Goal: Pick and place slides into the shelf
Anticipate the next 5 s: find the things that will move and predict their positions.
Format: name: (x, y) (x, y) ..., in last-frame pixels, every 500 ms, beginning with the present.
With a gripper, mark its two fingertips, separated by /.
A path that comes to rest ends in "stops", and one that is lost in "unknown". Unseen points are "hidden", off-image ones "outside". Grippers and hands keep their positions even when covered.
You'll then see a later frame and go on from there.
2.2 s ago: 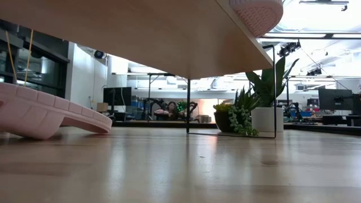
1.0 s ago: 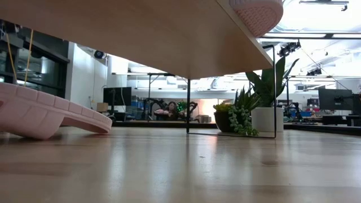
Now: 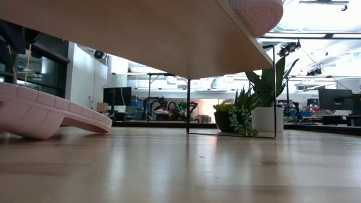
black robot gripper: outside outside (1, 100)/(21, 104) (2, 100)/(27, 106) (3, 100)/(35, 108) (11, 106)/(42, 116) (19, 115)/(47, 122) (23, 118)/(44, 122) (25, 118)/(38, 121) (22, 117)/(32, 119) (18, 114)/(27, 117)

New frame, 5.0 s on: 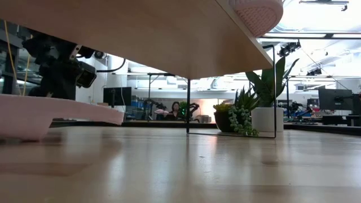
black robot gripper: (18, 114)/(27, 117) (19, 115)/(33, 118) (20, 115)/(37, 118) outside outside outside outside outside outside outside outside

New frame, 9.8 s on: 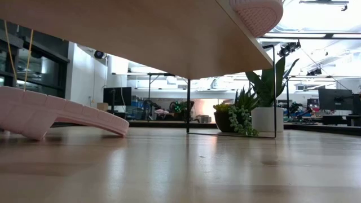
pink slide sandal: (42, 113) (42, 113) (42, 113) (42, 113) (41, 112) (40, 112) (39, 112) (37, 112) (35, 112) (33, 102) (31, 95)

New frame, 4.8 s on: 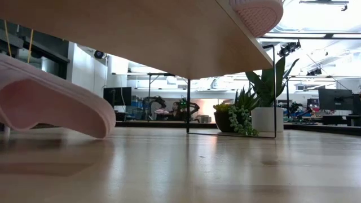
pink slide sandal: (32, 96) (31, 94) (40, 85) (56, 71) (78, 55) hidden hidden hidden hidden hidden hidden

